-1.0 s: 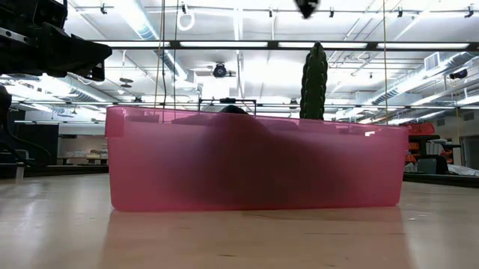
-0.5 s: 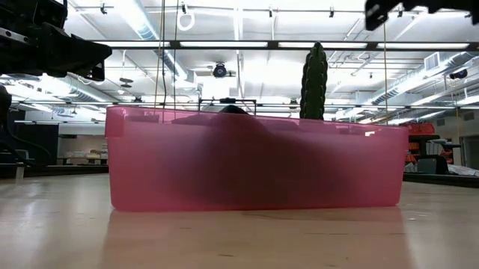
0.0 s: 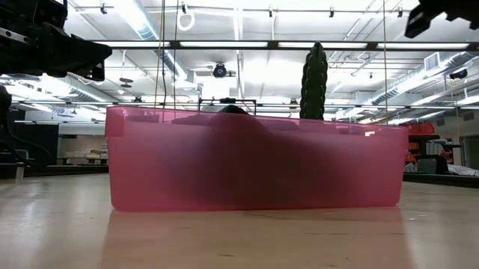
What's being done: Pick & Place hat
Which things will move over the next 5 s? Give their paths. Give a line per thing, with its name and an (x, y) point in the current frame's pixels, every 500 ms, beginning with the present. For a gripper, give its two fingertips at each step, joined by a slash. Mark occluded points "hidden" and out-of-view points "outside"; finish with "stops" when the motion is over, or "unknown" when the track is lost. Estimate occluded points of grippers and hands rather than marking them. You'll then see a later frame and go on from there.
robot's right gripper: outside outside (404, 23)/(400, 26) (405, 49)/(401, 51) stops

